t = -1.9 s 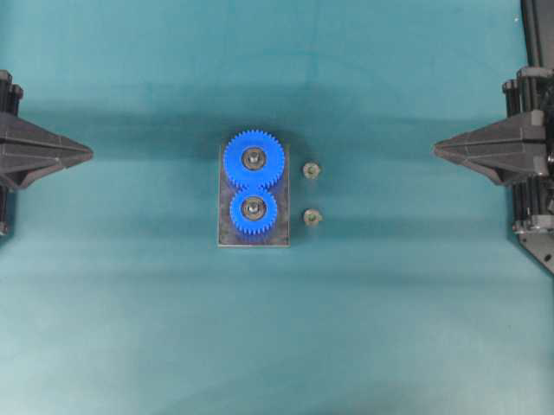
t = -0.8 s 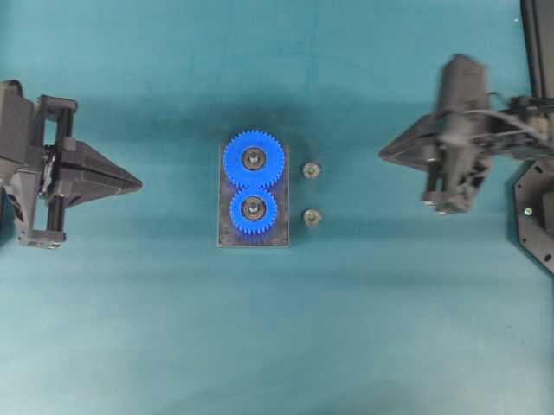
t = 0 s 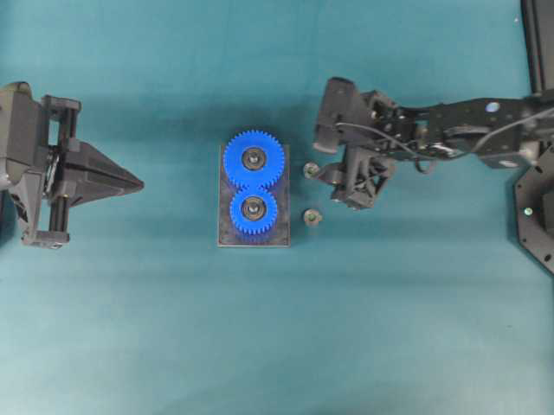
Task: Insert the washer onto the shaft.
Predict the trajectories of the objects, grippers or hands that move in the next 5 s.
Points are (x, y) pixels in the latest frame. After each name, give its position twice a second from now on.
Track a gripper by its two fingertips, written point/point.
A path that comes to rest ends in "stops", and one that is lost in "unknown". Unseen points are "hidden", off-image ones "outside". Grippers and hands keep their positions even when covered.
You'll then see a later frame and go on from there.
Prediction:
metal washer: (312, 170) (312, 170) (311, 171) (310, 169) (278, 163) (253, 159) stops
robot's right gripper: (312, 179)/(322, 144) (309, 191)/(316, 157) (311, 183)/(315, 167) (310, 176)/(314, 160) (266, 159)/(269, 142) (250, 162)/(253, 145) (253, 164)/(256, 147) (252, 165)/(255, 148) (250, 176)/(257, 138) (269, 180)/(276, 132) (311, 236)/(316, 192)

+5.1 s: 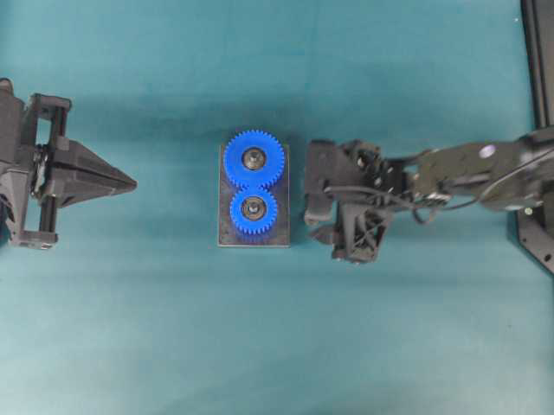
metal washer: (313, 217) hidden hidden hidden hidden (253, 210) hidden hidden hidden (253, 208) (253, 208)
robot's right gripper: (309, 242)/(313, 198) (310, 243)/(314, 203) (315, 228)/(316, 211) (298, 220)/(300, 201) (267, 215)/(267, 195) (254, 211)/(255, 192) (254, 215)/(255, 196) (251, 218)/(251, 199) (251, 217)/(251, 197) (249, 223)/(252, 178) (245, 216)/(248, 174)

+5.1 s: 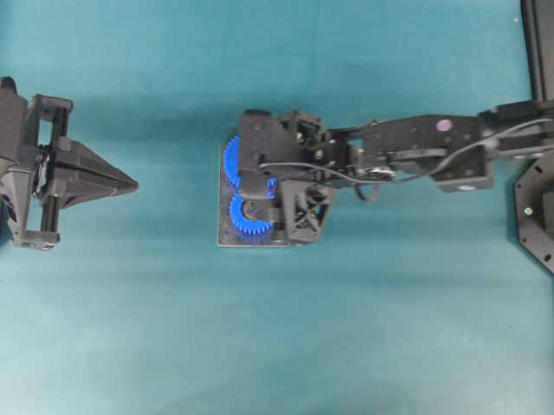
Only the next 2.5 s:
robot's right gripper: (250, 215)/(253, 173) (291, 207)/(293, 165) (338, 208)/(340, 164) (363, 204)/(364, 161) (366, 207)/(366, 164) unknown

